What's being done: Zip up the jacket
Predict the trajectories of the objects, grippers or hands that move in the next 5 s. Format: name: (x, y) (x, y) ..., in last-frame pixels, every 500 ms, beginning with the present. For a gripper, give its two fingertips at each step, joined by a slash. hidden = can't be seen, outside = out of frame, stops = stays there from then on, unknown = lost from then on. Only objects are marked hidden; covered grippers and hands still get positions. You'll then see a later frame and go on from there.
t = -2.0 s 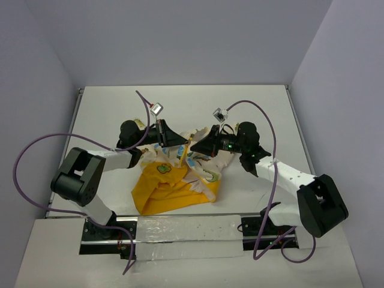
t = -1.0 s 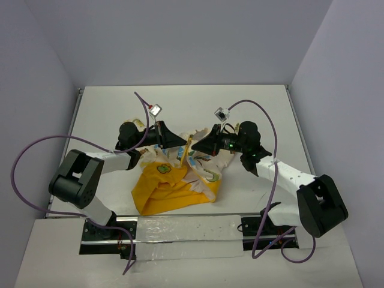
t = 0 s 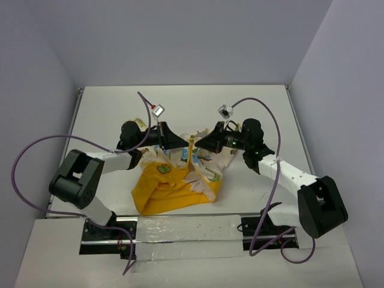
yellow and cream printed jacket: (179, 168) (179, 168) (179, 168) (179, 167) (179, 167) (179, 165) (179, 165) (180, 164) (181, 161) stops
robot's left gripper: (189, 144)/(189, 144) (190, 143)/(190, 143) (191, 144)/(191, 144) (192, 143)/(192, 143) (192, 140)/(192, 140) (186, 133)/(186, 133) (184, 132)/(184, 132) (189, 133)/(189, 133) (178, 137)/(184, 137) (177, 125)/(181, 126) (189, 124)/(191, 125)
robot's right gripper: (195, 142)/(195, 142) (197, 141)/(197, 141) (196, 142)/(196, 142) (196, 140)/(196, 140) (197, 137)/(197, 137) (197, 132)/(197, 132) (195, 130)/(195, 130) (197, 131)/(197, 131) (200, 120)/(200, 120) stops

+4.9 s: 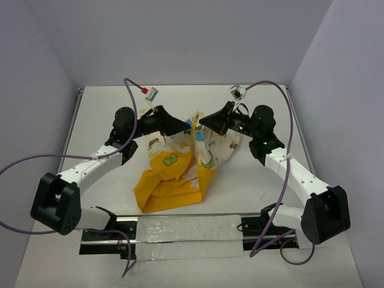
robot's left gripper: (188, 124)/(190, 125) (193, 120)/(194, 121) (195, 120)/(196, 120) (197, 119)/(197, 119) (196, 122)/(196, 122) (197, 121)/(197, 121) (196, 121)/(196, 121) (195, 121)/(195, 121) (194, 123)/(195, 123) (193, 121)/(194, 121) (193, 120)/(193, 120)

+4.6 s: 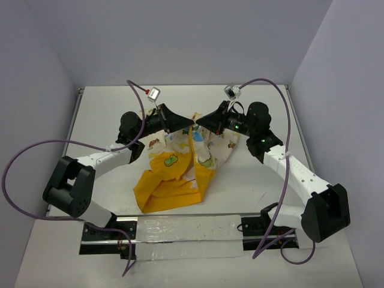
yellow and cream printed jacket: (181, 158) (181, 158) (181, 159) (182, 158) (186, 150) stops
robot's left gripper: (193, 121)/(194, 121) (192, 120)/(192, 120) (191, 124)/(191, 124) (191, 134)/(191, 134) (189, 136)/(189, 136) (188, 111)/(191, 110) (193, 111)/(195, 110) (197, 111)/(197, 111) (197, 111)/(197, 111) (195, 116)/(195, 116) (191, 114)/(191, 114)
robot's right gripper: (197, 120)/(197, 120) (197, 120)/(197, 120) (198, 121)/(198, 121) (202, 115)/(202, 115) (203, 106)/(203, 106) (202, 110)/(202, 110) (202, 112)/(202, 112) stops

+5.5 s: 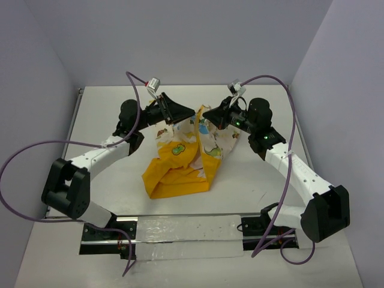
robot's left gripper: (194, 112)/(194, 111) (189, 119)/(193, 117) (195, 119)/(196, 116) (197, 118)/(197, 114) (198, 115)/(198, 111) (199, 114)/(199, 112) (199, 114)/(198, 111) (201, 115)/(200, 113) (203, 118)/(203, 117) stops

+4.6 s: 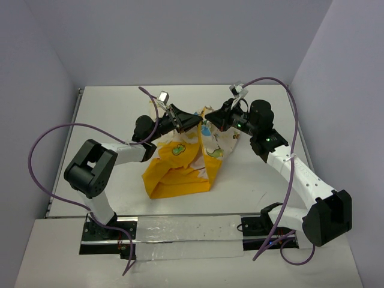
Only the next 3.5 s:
yellow and cream printed jacket: (189, 148) (189, 148) (189, 148) (189, 148) (189, 147) (201, 134) (204, 122) (200, 119)
robot's left gripper: (202, 119)/(202, 117) (201, 118)/(201, 117) (200, 117)/(200, 116) (199, 117)/(199, 117) (197, 120)/(197, 120) (195, 134)/(195, 134) (179, 143)/(179, 143) (150, 118)/(162, 110)
robot's right gripper: (206, 115)/(206, 115) (206, 115)/(206, 115) (206, 115)/(206, 115) (206, 116)/(206, 116) (207, 110)/(207, 110) (220, 84)/(220, 84) (227, 69)/(227, 69) (224, 72)/(243, 79)

